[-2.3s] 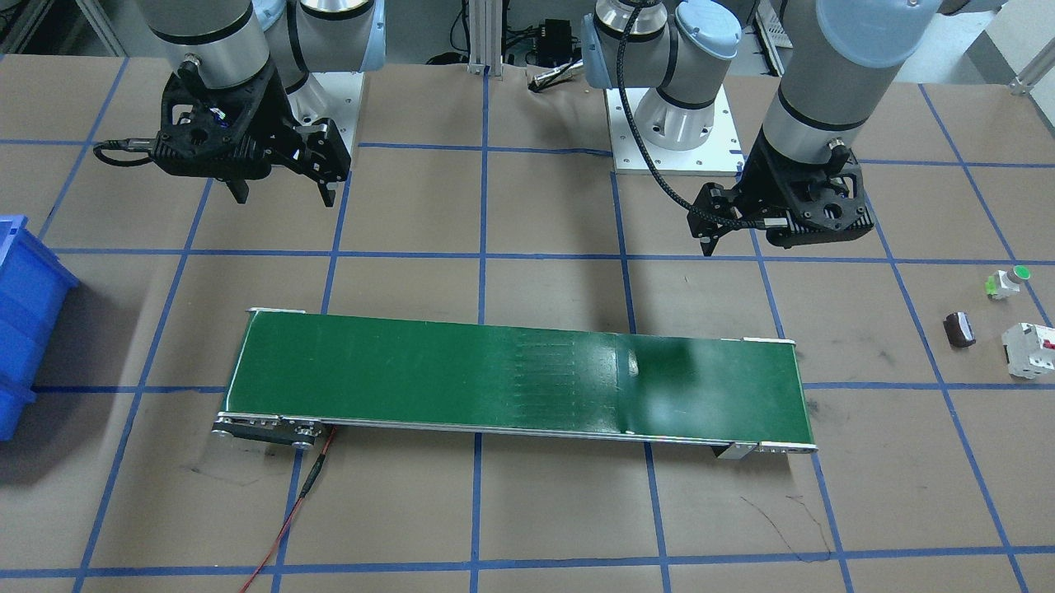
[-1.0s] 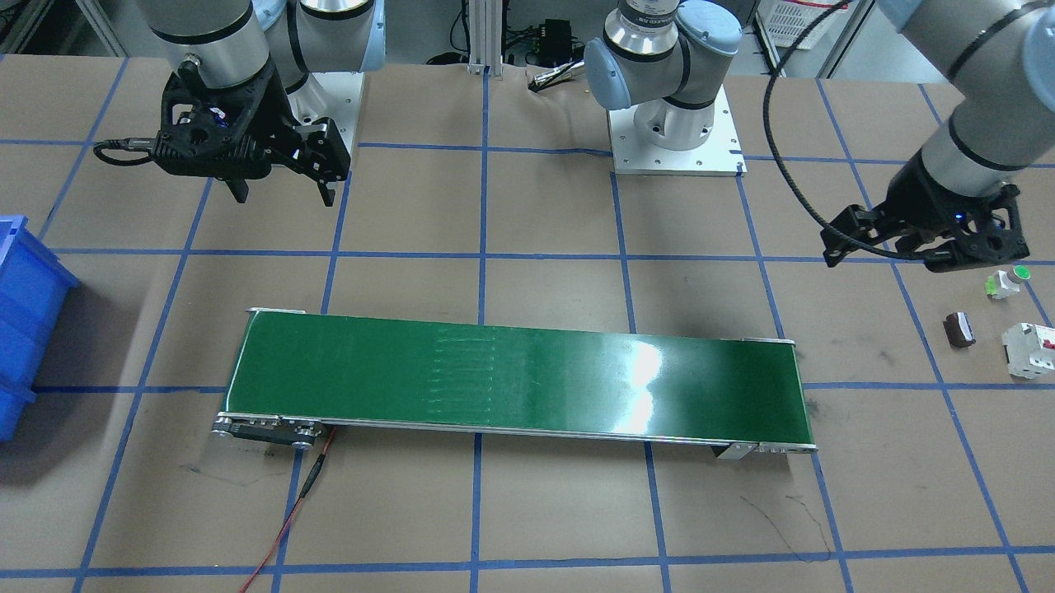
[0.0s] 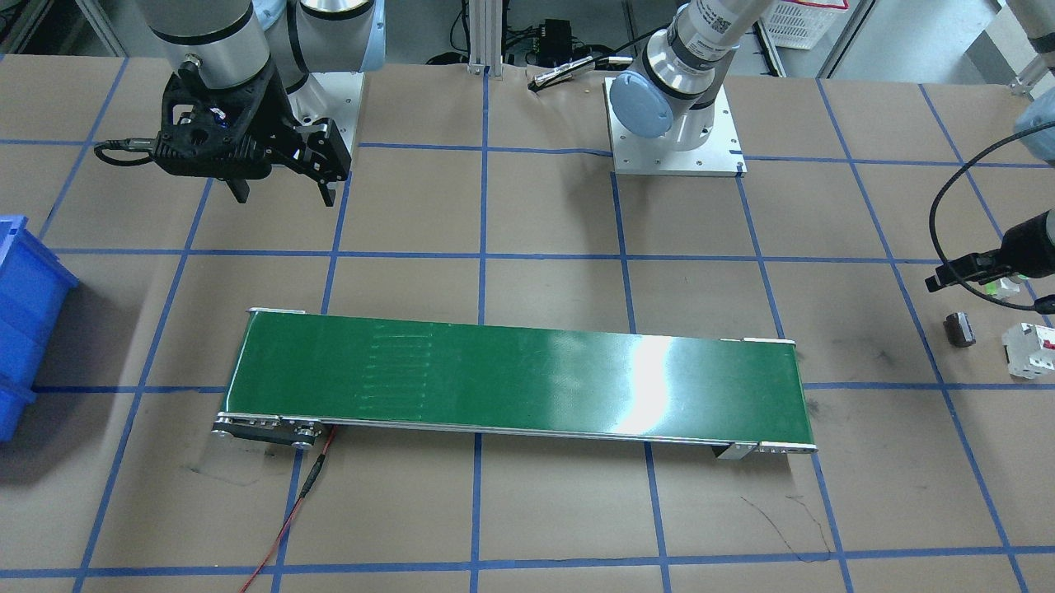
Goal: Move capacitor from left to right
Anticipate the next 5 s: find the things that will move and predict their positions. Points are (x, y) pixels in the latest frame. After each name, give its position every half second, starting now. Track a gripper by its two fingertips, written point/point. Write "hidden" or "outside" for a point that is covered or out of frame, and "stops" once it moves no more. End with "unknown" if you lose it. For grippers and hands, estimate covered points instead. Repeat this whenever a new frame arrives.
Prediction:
small dark capacitor: (959, 329) (959, 329) (959, 329) (959, 329) (957, 333) (951, 345) (925, 357) (861, 371) (796, 385) (765, 386) (738, 385)
robot's left gripper: (975, 278)/(928, 285) (988, 293)/(938, 298) (995, 321)/(943, 321) (983, 329)/(933, 328) (963, 333)/(945, 330) (973, 339)/(953, 335) (924, 369)/(900, 365) (840, 391)/(817, 388) (795, 393)/(775, 392) (786, 387)/(764, 386) (784, 377)/(724, 374)

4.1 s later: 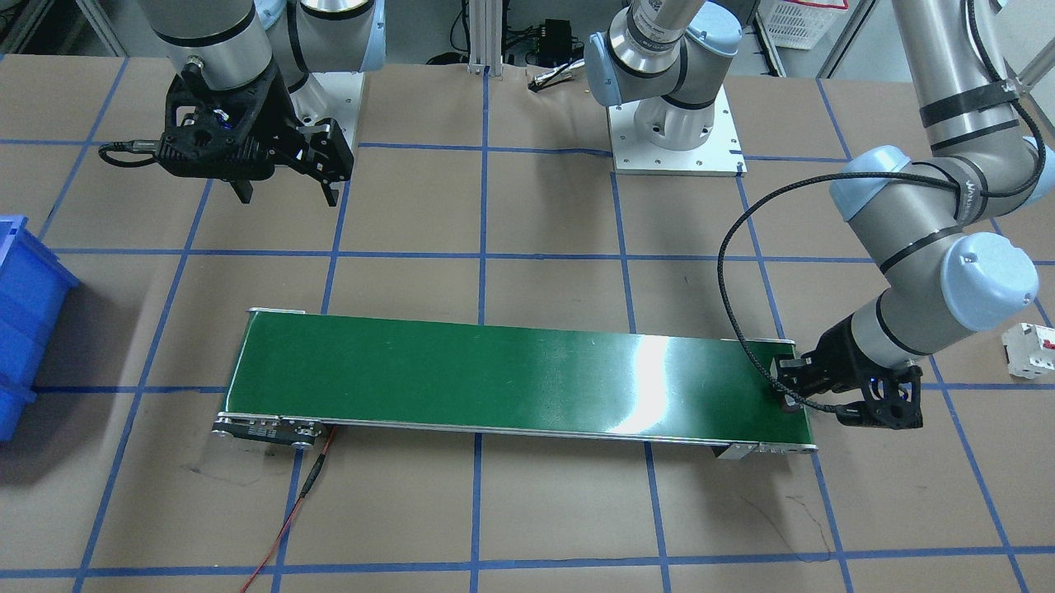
small dark capacitor: (788, 387) (761, 386) (734, 385) (706, 383) (674, 382) (642, 380) (610, 378) (579, 376) (547, 374) (515, 372) (484, 370)
robot's left gripper: (793, 393)/(773, 392) (785, 386)/(763, 386) (781, 372)/(721, 369) (807, 321)/(740, 321) (814, 294)/(746, 296) (829, 273)/(758, 276) (842, 261)/(769, 266) (835, 252)/(763, 257) stops
robot's right gripper: (331, 202)/(253, 198) (331, 202)/(253, 199) (334, 217)/(257, 213) (342, 307)/(269, 303) (351, 360)/(281, 356) (356, 351)/(289, 347) (363, 341)/(298, 342) (367, 340)/(303, 343) (367, 344)/(303, 346) (367, 352)/(302, 355) (372, 355)/(308, 358)

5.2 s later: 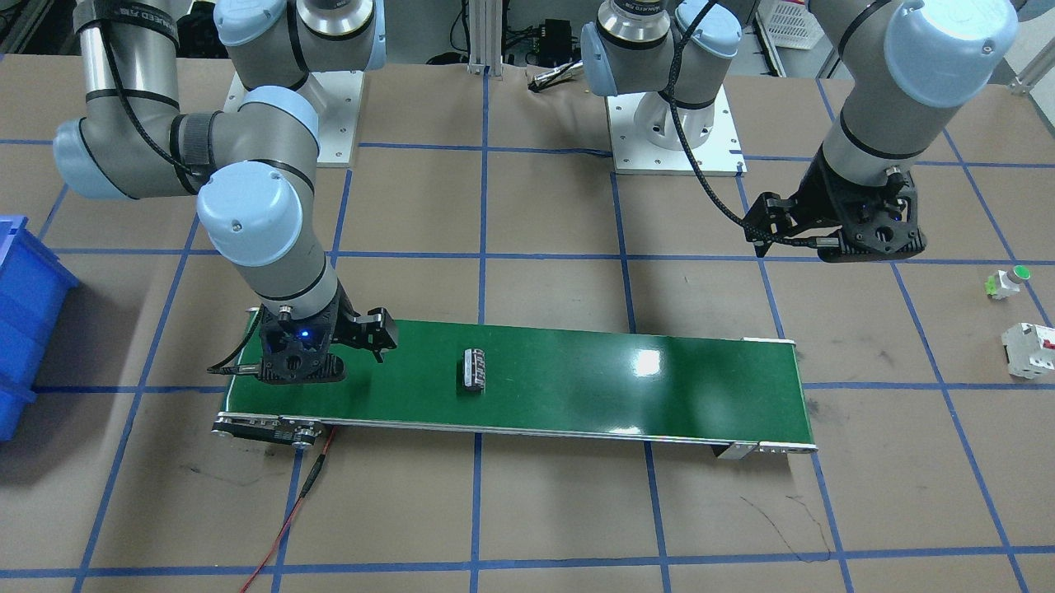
small dark capacitor: (473, 369) (441, 368) (417, 367) hidden hidden hidden hidden hidden hidden hidden hidden
robot's left gripper: (833, 247)/(760, 252) (833, 248)/(761, 253) (828, 252)/(756, 255) (822, 256)/(750, 258) (827, 270)/(755, 271) (829, 270)/(757, 273) (831, 265)/(758, 267) (831, 265)/(759, 269) (829, 271)/(757, 274) (826, 263)/(754, 268) (823, 258)/(752, 264)
robot's right gripper: (376, 354)/(313, 357) (400, 351)/(338, 352) (410, 353)/(349, 354) (401, 366)/(345, 366) (369, 366)/(346, 366) (265, 378)/(237, 378) (44, 345)/(9, 345) outside outside outside outside

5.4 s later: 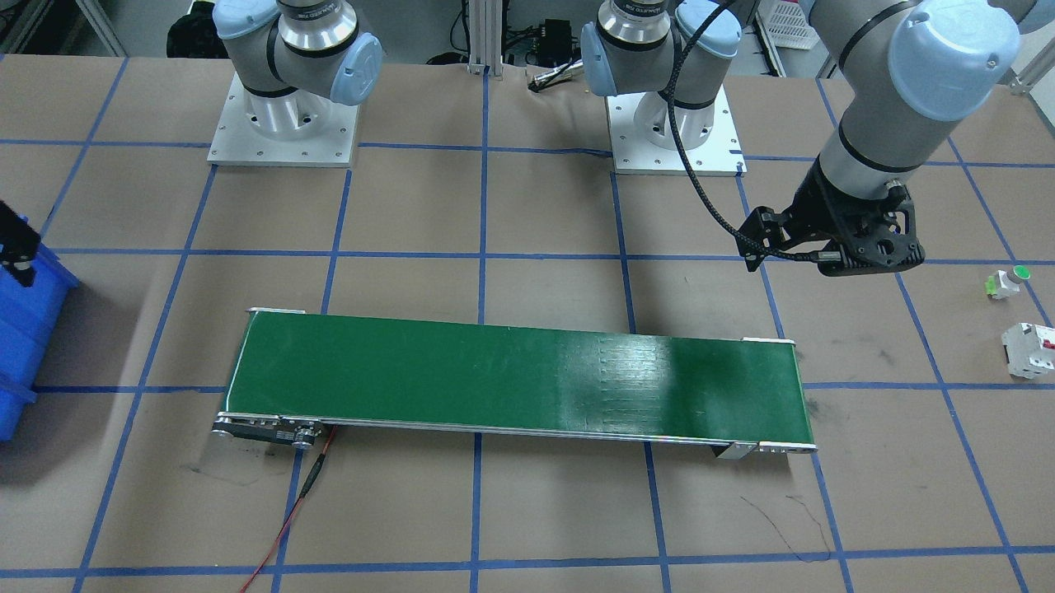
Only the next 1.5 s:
robot's left gripper: (822, 260)/(751, 266) (805, 262)/(735, 266) (790, 246)/(718, 247) (782, 228)/(710, 229)
robot's right gripper: (26, 278)/outside (204, 223)/(112, 225) (256, 178)/(168, 178) (284, 175)/(196, 177)

